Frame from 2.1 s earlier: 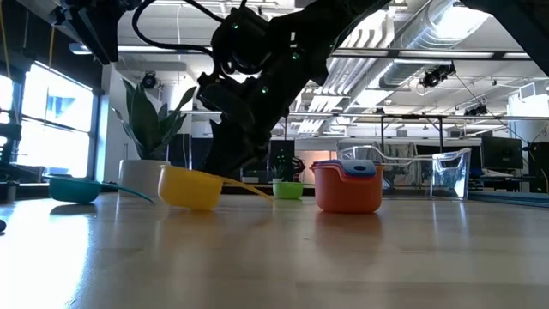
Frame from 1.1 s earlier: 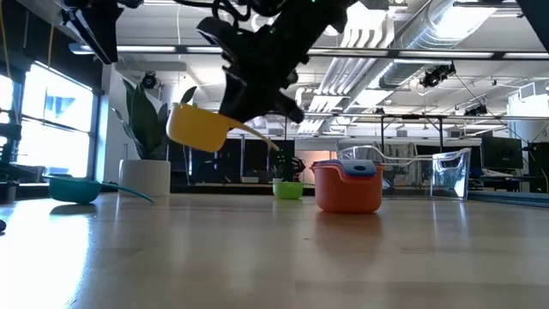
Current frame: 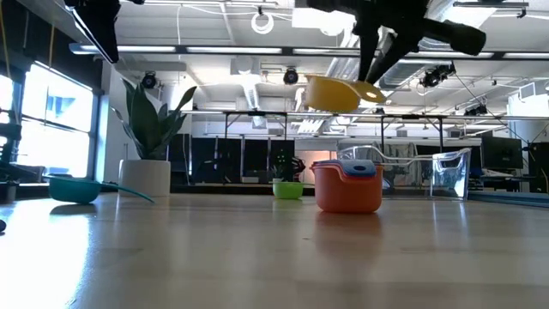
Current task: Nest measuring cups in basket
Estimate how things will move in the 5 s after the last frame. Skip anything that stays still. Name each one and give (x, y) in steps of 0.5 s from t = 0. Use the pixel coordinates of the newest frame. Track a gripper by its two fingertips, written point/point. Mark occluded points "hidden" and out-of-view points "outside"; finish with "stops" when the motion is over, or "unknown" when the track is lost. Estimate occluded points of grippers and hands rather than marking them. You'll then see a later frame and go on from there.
yellow measuring cup: (340, 94) (344, 135) (351, 153) (352, 167) (352, 169) stops
robot's left gripper: (115, 62)/(116, 60) (115, 62)/(116, 60) (116, 62)/(116, 60) (116, 62)/(116, 60) (116, 62)/(116, 60) (116, 62)/(116, 60) (116, 62)/(117, 60) (126, 55)/(125, 50) (157, 53)/(154, 47) (207, 69)/(204, 64) (250, 112)/(248, 109)
robot's right gripper: (360, 91)/(360, 91) (368, 128)/(368, 128) (373, 140)/(373, 140) (368, 142)/(379, 143) (399, 146)/(414, 145) (394, 168)/(409, 167) (386, 170)/(402, 169) (381, 144)/(397, 145) (373, 87)/(387, 90) (429, 83)/(445, 84) (429, 83)/(442, 82)

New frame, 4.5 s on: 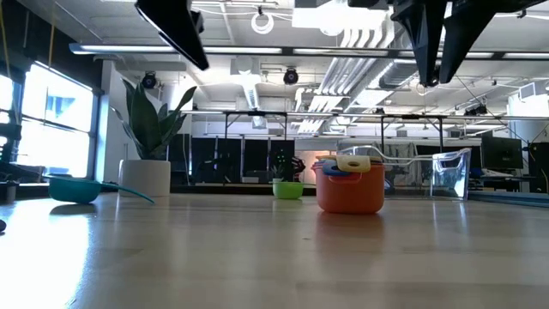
robot's left gripper: (207, 69)/(204, 64) (250, 112)/(248, 109) (264, 136)/(263, 135) (281, 159)/(282, 158) (295, 184)/(296, 183) (316, 170)/(319, 167) (324, 166)/(327, 164) (322, 168)/(325, 165) (289, 153)/(290, 149) (233, 71)/(230, 63) (172, 45)/(169, 37)
robot's right gripper: (429, 83)/(445, 84) (429, 83)/(442, 82) (435, 86)/(446, 89) (392, 131)/(404, 137) (379, 166)/(393, 173) (372, 172)/(386, 180) (368, 169)/(382, 177) (364, 168)/(378, 176) (371, 156)/(386, 164) (344, 92)/(357, 103) (296, 50)/(305, 61)

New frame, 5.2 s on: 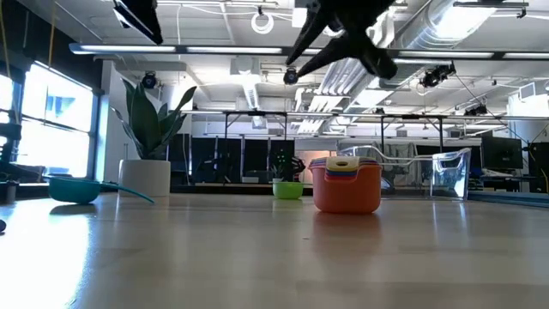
green measuring cup: (289, 190) (289, 190) (289, 190) (289, 190) (289, 190) (289, 190) (289, 190) (289, 190) (289, 190) (289, 188) (278, 163)
robot's left gripper: (162, 44)/(161, 36) (169, 52)/(173, 45) (166, 62)/(172, 57) (158, 75)/(163, 74) (156, 79)/(160, 79) stops
robot's right gripper: (287, 67)/(296, 77) (283, 97)/(288, 103) (278, 88)/(281, 94) (270, 68)/(273, 72) (269, 127)/(271, 128) (278, 158)/(279, 158) (281, 164)/(282, 164) (284, 175)/(285, 174) (288, 187)/(289, 185) (292, 189)/(292, 189) (276, 161)/(277, 161)

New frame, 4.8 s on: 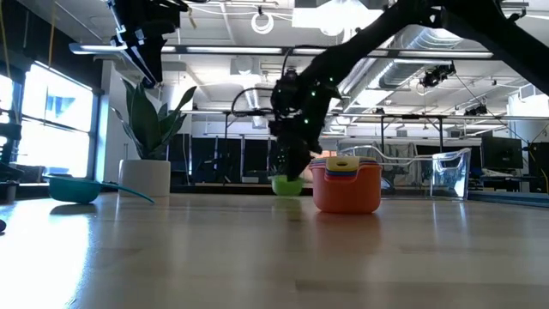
green measuring cup: (288, 185) (262, 130) (278, 104) (293, 90) (309, 91) (367, 95) (376, 106) (340, 130) (347, 142) (349, 153) (347, 165)
robot's left gripper: (154, 81)/(159, 81) (154, 81)/(158, 81) (152, 81)/(156, 82) (138, 84)/(139, 85) (141, 85)/(140, 84) (144, 84)/(143, 83) (154, 82)/(154, 81) stops
robot's right gripper: (289, 182)/(289, 182) (264, 128)/(264, 128) (281, 102)/(281, 102) (296, 89)/(296, 89) (312, 84)/(312, 84) (385, 86)/(385, 86) (402, 102)/(402, 102) (354, 134)/(354, 134) (369, 143)/(369, 143) (375, 146)/(375, 146) (365, 145)/(374, 147)

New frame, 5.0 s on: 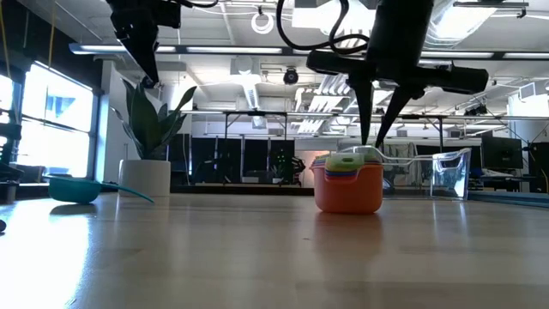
teal measuring cup: (81, 190) (81, 190) (81, 190) (81, 190) (81, 190) (81, 190) (81, 190) (81, 190) (81, 190) (81, 190) (98, 173)
robot's left gripper: (156, 82)/(155, 81) (156, 82)/(155, 81) (156, 82)/(155, 81) (149, 83)/(148, 82) (124, 84)/(123, 81) (110, 77)/(110, 73) (90, 97)/(91, 94) (80, 147)/(80, 148) (86, 172)/(86, 175) (80, 186)/(79, 189) (83, 184)/(83, 185)
robot's right gripper: (365, 145)/(374, 147) (383, 147)/(397, 149) (362, 179)/(376, 182) (380, 163)/(395, 164) (378, 91)/(387, 91) (333, 69)/(337, 71) (309, 36)/(311, 39) (317, 42)/(319, 45) stops

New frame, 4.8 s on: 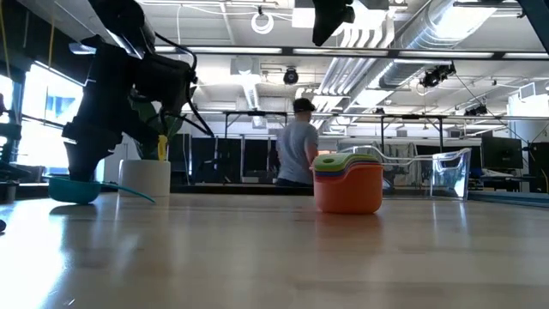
teal measuring cup: (81, 190) (123, 149) (139, 136) (119, 164) (99, 192) (106, 199) stops
robot's left gripper: (75, 189)/(75, 190) (128, 157)/(128, 157) (160, 127)/(159, 127) (154, 152)/(153, 152) (132, 193)/(131, 193) (137, 193)/(127, 194) (148, 154)/(133, 155) (87, 80)/(78, 76) (52, 39)/(47, 31) (40, 29)/(37, 20) (39, 28)/(36, 19)
robot's right gripper: (317, 44)/(319, 46) (318, 46)/(320, 48) (317, 27)/(322, 31) outside outside outside outside outside outside outside/(186, 15) (132, 97)/(152, 109)

